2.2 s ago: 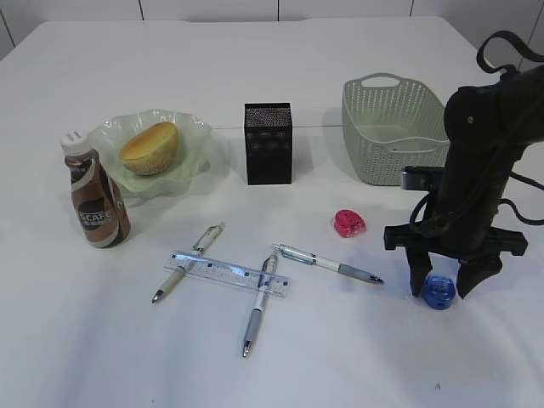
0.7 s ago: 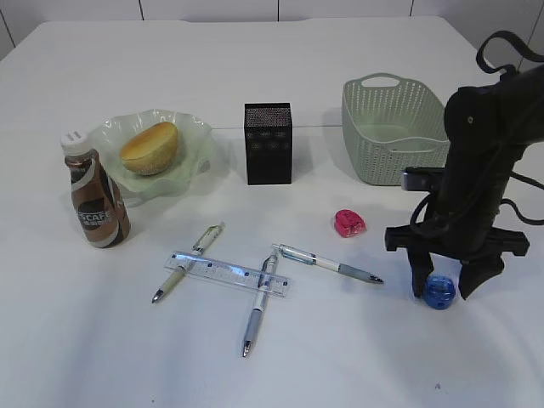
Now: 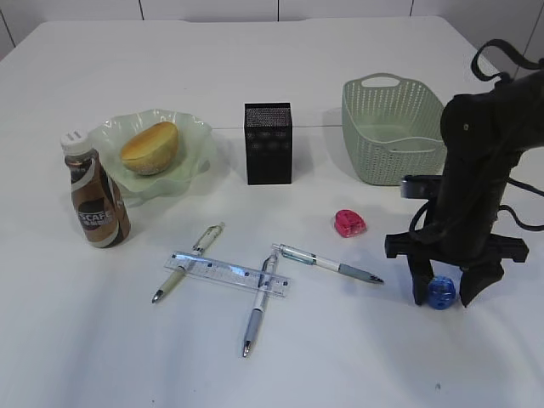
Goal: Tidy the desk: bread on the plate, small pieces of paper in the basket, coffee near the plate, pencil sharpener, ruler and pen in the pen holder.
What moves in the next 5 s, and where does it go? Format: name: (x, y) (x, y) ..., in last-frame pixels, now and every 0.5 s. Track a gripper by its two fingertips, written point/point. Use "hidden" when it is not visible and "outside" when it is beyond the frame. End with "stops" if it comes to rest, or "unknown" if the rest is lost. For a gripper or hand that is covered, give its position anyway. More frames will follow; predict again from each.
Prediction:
blue pencil sharpener: (440, 292) (440, 293) (449, 295) (416, 216) (383, 128) (331, 68) (290, 57) (280, 74) (277, 93) (274, 104) hidden
robot's right gripper: (419, 298)/(461, 300) (422, 300)/(456, 302) (431, 303)/(460, 304) (403, 226)/(430, 226) (372, 134)/(396, 133) (310, 68)/(330, 64) (276, 50)/(297, 49) (272, 83)/(291, 82) (270, 96)/(289, 95) (268, 106)/(286, 105) (264, 108)/(287, 108)

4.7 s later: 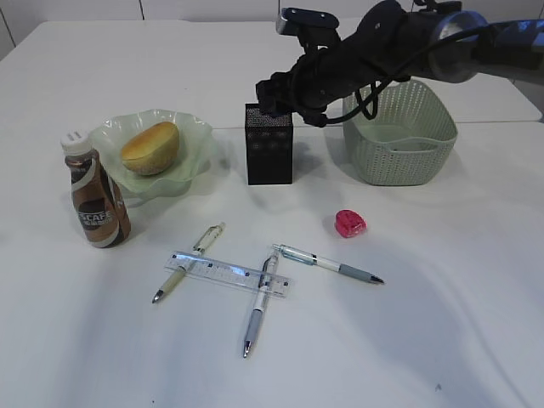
robot's right gripper: (266, 107)/(286, 107) (263, 109)/(286, 109) (253, 76)/(276, 73) (295, 47)/(322, 44) (344, 20)/(377, 17) (362, 132)/(395, 127) (357, 202)/(385, 194) (341, 204)/(367, 196) (339, 218)/(363, 210) (332, 216)/(360, 208) (331, 224)/(360, 215)

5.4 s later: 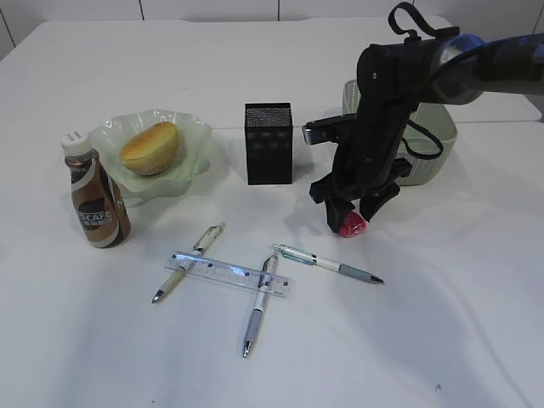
pink pencil sharpener: (351, 224) (352, 225) (352, 225) (353, 225) (348, 211) (339, 174) (327, 137) (303, 107) (286, 93) hidden hidden
robot's right gripper: (333, 227)/(361, 217) (335, 235)/(363, 226) (336, 237)/(364, 227) (339, 235)/(361, 228) (340, 236)/(360, 229) (327, 186)/(346, 180) (314, 134)/(335, 130) (291, 105)/(311, 103) (272, 107)/(291, 104) (264, 113)/(282, 109) (261, 107)/(278, 103)

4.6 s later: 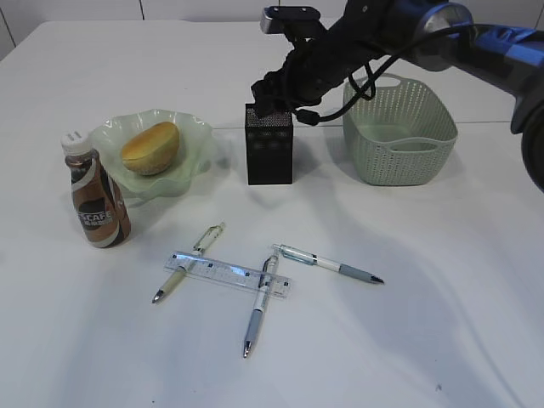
robot's right gripper: (263, 111)/(280, 108) (261, 107)/(278, 103) (262, 109)/(278, 105) (261, 109)/(279, 104) (259, 111)/(281, 105) (256, 114)/(277, 108) (268, 79)/(289, 72) (297, 29)/(322, 21) (313, 42)/(339, 29) (234, 163)/(248, 137) (222, 232)/(234, 207)

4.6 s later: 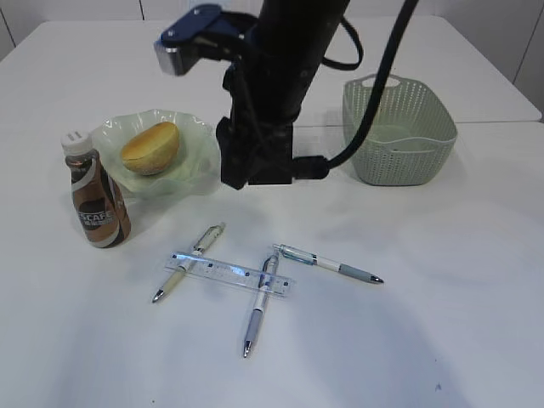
clear plastic ruler: (228, 274) (228, 274) (228, 274) (228, 274) (228, 274) (228, 274) (228, 274) (228, 274) (230, 272) (231, 256) (232, 234)
robot's right gripper: (234, 174)/(247, 148) (214, 239)/(227, 213) (207, 273)/(219, 247) (205, 274)/(218, 244) (205, 273)/(219, 240) (205, 273)/(220, 239) (209, 280)/(223, 246) (211, 286)/(225, 252) (217, 281)/(224, 263) (218, 274)/(225, 257) (217, 268)/(224, 251)

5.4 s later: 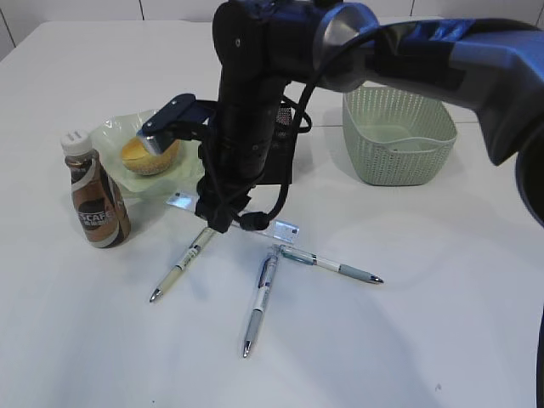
clear plastic ruler: (233, 217) (235, 137) (253, 90) (254, 51) (259, 41) (269, 39) (264, 57) (258, 78) (258, 80) (258, 81) (260, 110)
robot's right gripper: (220, 228)/(229, 213) (218, 140)/(231, 128) (244, 92)/(259, 86) (243, 42)/(260, 37) (249, 30)/(267, 25) (260, 32)/(279, 27) (252, 46)/(271, 41) (250, 71)/(268, 65) (250, 73)/(268, 68) (250, 75)/(268, 70) (249, 79)/(269, 73)

